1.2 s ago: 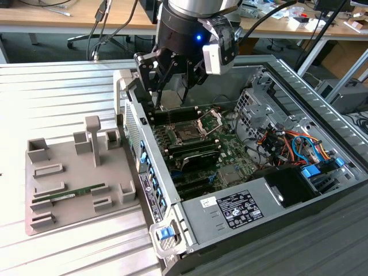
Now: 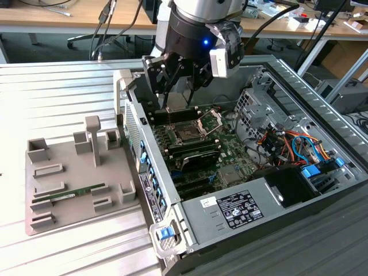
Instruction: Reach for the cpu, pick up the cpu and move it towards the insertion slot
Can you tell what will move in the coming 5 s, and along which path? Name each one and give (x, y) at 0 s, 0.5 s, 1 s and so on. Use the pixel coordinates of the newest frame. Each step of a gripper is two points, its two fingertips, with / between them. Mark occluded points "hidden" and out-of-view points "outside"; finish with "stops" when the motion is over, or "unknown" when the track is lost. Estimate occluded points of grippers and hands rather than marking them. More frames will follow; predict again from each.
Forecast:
square silver CPU: (177, 101) (177, 103) (177, 105) (177, 106) (177, 108) (179, 112) (183, 113) (189, 114) (196, 116) (201, 116) (207, 116)
gripper: (184, 101)/(163, 105) (185, 102)/(164, 106) (185, 104)/(164, 107) (185, 106)/(164, 109) (185, 108)/(164, 111) (185, 111)/(166, 115) (190, 112)/(170, 116) (195, 113)/(176, 117) (202, 116)/(184, 119) (209, 118)/(192, 122) (214, 118)/(198, 122)

